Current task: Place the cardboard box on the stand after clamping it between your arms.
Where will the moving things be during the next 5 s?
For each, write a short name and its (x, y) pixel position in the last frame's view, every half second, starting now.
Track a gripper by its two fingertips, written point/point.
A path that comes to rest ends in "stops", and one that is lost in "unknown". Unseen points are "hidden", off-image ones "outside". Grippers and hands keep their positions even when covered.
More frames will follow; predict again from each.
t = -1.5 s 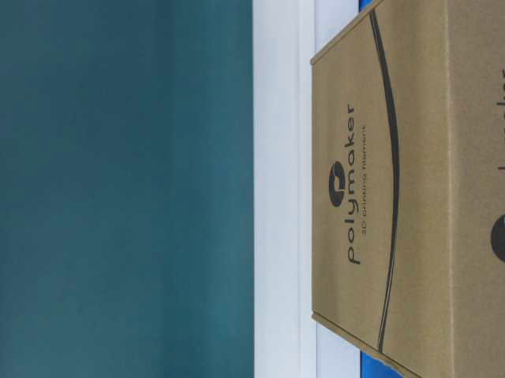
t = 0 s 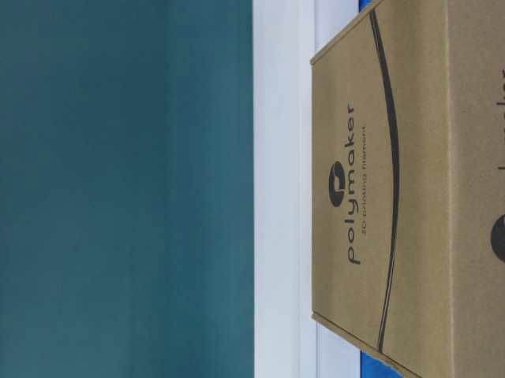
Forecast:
brown cardboard box: (431, 189) (431, 189) (431, 189) (431, 189) (418, 188) (356, 181) (243, 178) (241, 176) (240, 165) (234, 168) (228, 173)
left gripper: outside outside outside (380, 357)/(392, 368) (359, 341)/(372, 351) (286, 335)/(302, 355) (209, 340)/(222, 363) (207, 330)/(219, 355) (209, 312)/(222, 338) (205, 300)/(216, 322) (200, 289)/(208, 305)
right gripper: outside outside outside outside (366, 29)/(377, 14) (309, 24)/(321, 6) (207, 21)/(220, 3) (210, 29)/(223, 10) (211, 48)/(225, 25) (219, 60)/(237, 36) (228, 72)/(251, 48)

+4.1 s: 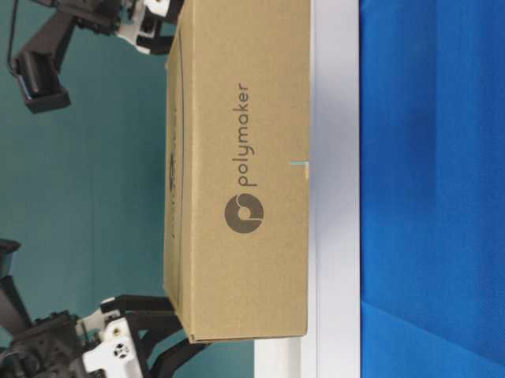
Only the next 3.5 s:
brown cardboard box: (240, 164) (233, 169) (227, 174) (228, 181) (235, 184) (242, 184) (250, 184) (250, 186)
left gripper: (209, 309)/(223, 335) (204, 298)/(215, 319) (199, 288)/(207, 303) (210, 286)/(218, 298) (227, 288)/(238, 300) (228, 287)/(239, 299) (226, 287)/(238, 298) (228, 292)/(238, 301)
right gripper: (211, 50)/(225, 27) (221, 62)/(239, 38) (230, 74)/(253, 50) (230, 86)/(249, 65) (225, 93)/(236, 74) (236, 93)/(248, 73) (250, 92)/(264, 71) (251, 93)/(265, 73)

